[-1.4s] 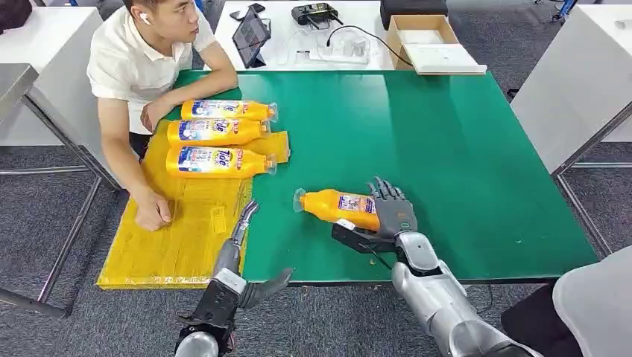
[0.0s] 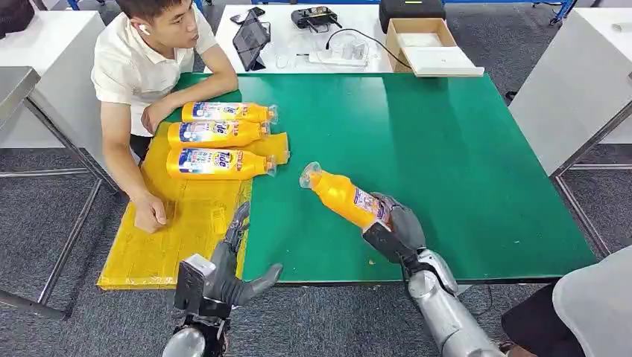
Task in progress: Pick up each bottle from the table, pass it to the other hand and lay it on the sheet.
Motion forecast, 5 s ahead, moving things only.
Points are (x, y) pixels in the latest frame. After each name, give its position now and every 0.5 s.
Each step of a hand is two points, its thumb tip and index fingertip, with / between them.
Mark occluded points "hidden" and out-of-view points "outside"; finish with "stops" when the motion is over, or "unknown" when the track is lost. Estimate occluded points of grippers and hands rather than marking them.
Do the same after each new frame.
orange detergent bottle: (352, 200) (321, 215) (288, 229) (275, 242) (270, 243) (249, 239) (211, 228) (211, 222) (221, 221) (225, 218) (227, 216)
left robot hand: (280, 265)/(247, 203) (281, 266)/(251, 210) (292, 270)/(260, 206) (294, 265)/(266, 203) (292, 259)/(266, 214) (274, 247)/(244, 219) (239, 233)/(202, 210) (238, 239)/(222, 199) (250, 235)/(243, 198) (268, 239)/(258, 191) (280, 243)/(262, 188)
right robot hand: (366, 229)/(371, 194) (334, 249)/(342, 204) (304, 261)/(309, 212) (293, 278)/(293, 223) (286, 287)/(285, 222) (277, 307)/(271, 235) (266, 341)/(252, 262) (268, 348)/(246, 267) (265, 346)/(238, 267) (266, 347)/(238, 268) (268, 350)/(241, 270)
seated person's left hand (as seen in image): (164, 220)/(158, 227) (156, 217)/(155, 223) (146, 202)/(149, 207) (148, 183)/(145, 190) (149, 185)/(145, 191) (149, 185)/(145, 191) (146, 186)/(142, 191) (142, 186)/(140, 192) (144, 187)/(140, 193) (144, 188)/(140, 194) (142, 157)/(139, 164)
seated person's right hand (as seen in image): (147, 115)/(152, 134) (146, 112)/(151, 130) (145, 111)/(150, 129) (145, 111)/(150, 129) (145, 111)/(150, 130) (145, 111)/(150, 130) (145, 111)/(150, 130) (146, 111)/(151, 130) (146, 112)/(151, 131) (148, 113)/(153, 132) (149, 99)/(155, 119)
standing person's hand: outside outside outside outside outside outside outside (606, 149)/(570, 161) (587, 145)/(536, 158) (619, 135)/(591, 147) outside

